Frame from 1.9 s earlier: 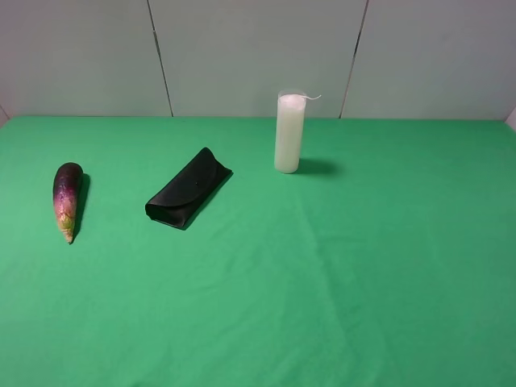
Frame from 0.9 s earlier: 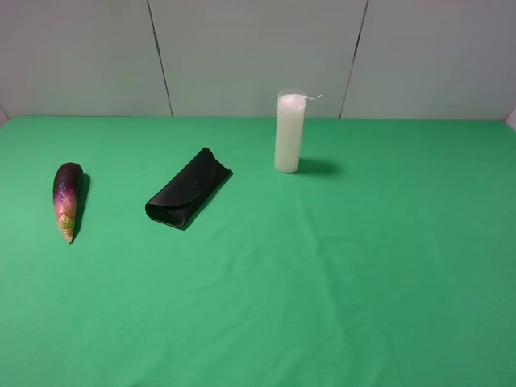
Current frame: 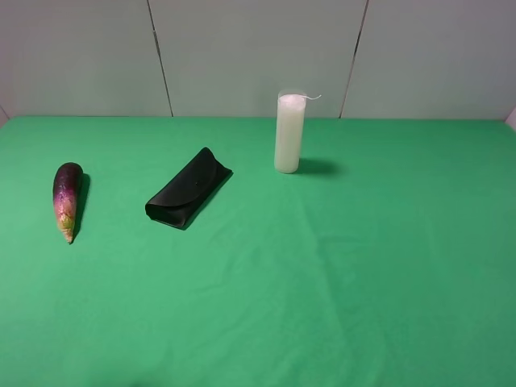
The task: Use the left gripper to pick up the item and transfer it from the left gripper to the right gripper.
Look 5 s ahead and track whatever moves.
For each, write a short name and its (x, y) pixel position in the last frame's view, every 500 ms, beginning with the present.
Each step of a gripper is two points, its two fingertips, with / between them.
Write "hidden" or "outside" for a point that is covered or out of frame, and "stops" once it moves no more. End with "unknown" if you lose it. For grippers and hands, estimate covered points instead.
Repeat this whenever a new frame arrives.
left gripper: outside outside (23, 207)/(0, 220) (48, 214)/(0, 226) (65, 213)/(0, 224) (80, 219)/(12, 230) (88, 224)/(25, 234) (86, 228)/(40, 235) (73, 230)/(54, 233) (72, 230)/(53, 234) (65, 237)/(45, 239)

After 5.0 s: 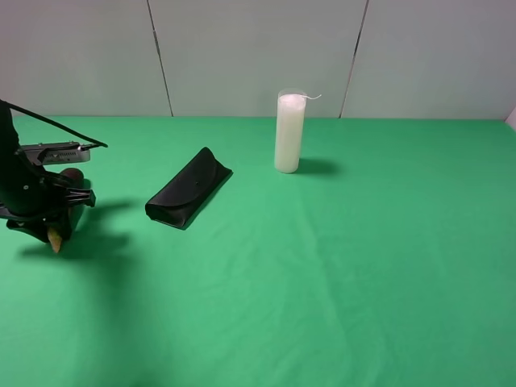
purple eggplant: (64, 206) (38, 179) (25, 161) (75, 171) (126, 177) (179, 169) (232, 162) (278, 154) (292, 149) (297, 148) (309, 150)
left gripper: (67, 239)/(48, 241) (40, 218)/(21, 220) (25, 205)/(6, 205) (64, 214)/(46, 208) (104, 218)/(87, 207) (149, 208)/(133, 196) (194, 198)/(180, 185) (233, 190)/(220, 175) (245, 187)/(231, 171) (249, 186)/(235, 170) (258, 189)/(243, 173)
right gripper: outside outside outside outside outside outside outside (447, 141)/(500, 179) (385, 112)/(425, 153) (354, 113)/(385, 153) (347, 117)/(375, 154)

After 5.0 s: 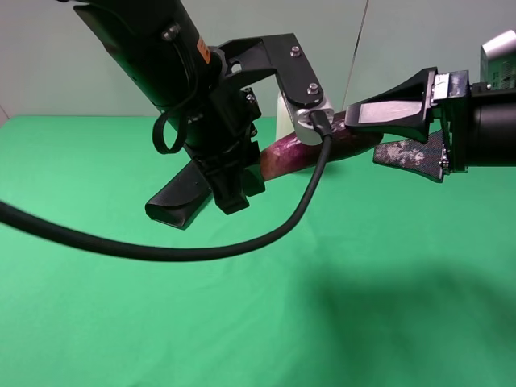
purple eggplant: (309, 150) (324, 158) (329, 160) (331, 161) (331, 161) (332, 162) (332, 162) (331, 161) (331, 163) (332, 170) (333, 173)
left gripper: (258, 189)/(243, 173) (269, 196)/(253, 180) (275, 199)/(258, 182) (277, 199)/(260, 182) (280, 207)/(256, 179) (287, 220)/(249, 174) (290, 227)/(241, 168) (258, 202)/(193, 136) (164, 186)/(107, 102) (60, 201)/(4, 109) outside
right gripper: (347, 117)/(375, 154) (344, 118)/(369, 156) (346, 125)/(366, 156) (347, 129)/(364, 153) (348, 131)/(364, 152) (350, 132)/(365, 153) (351, 132)/(366, 153) (349, 132)/(364, 152) (350, 135)/(365, 155) (350, 144)/(365, 162) (350, 147)/(366, 164)

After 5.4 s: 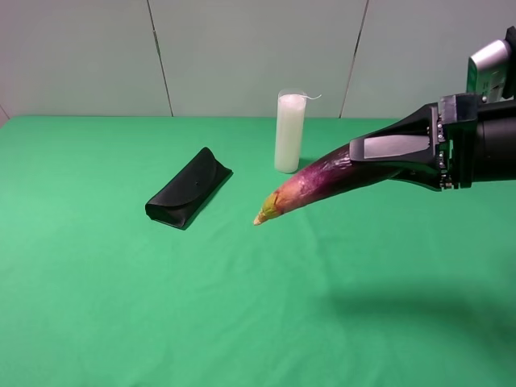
purple eggplant: (333, 176) (338, 189) (350, 205) (362, 212) (359, 207) (360, 202) (361, 201) (356, 211) (364, 221) (369, 224) (369, 224)
right gripper: (351, 150)/(366, 167) (352, 163)/(369, 179) (360, 181)/(377, 196) (369, 191)/(386, 204) (364, 185)/(383, 198) (362, 178)/(382, 191) (359, 176)/(381, 188) (352, 185)/(375, 195) (353, 194)/(378, 201) (351, 196)/(382, 205) (345, 193)/(384, 206)

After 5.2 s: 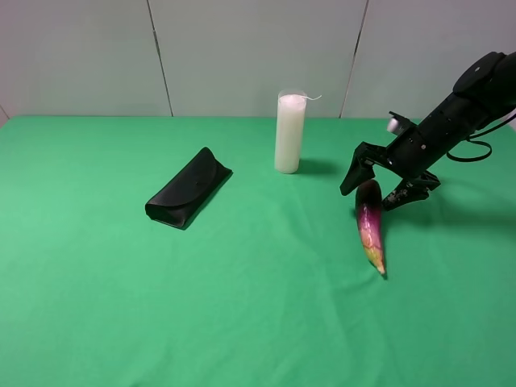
purple eggplant: (369, 223) (372, 223) (395, 229) (400, 230) (406, 231) stops
right gripper: (343, 192)/(385, 206) (344, 177)/(387, 194) (368, 145)/(418, 160) (422, 114)/(467, 132) (476, 83)/(514, 105) outside outside outside outside outside outside

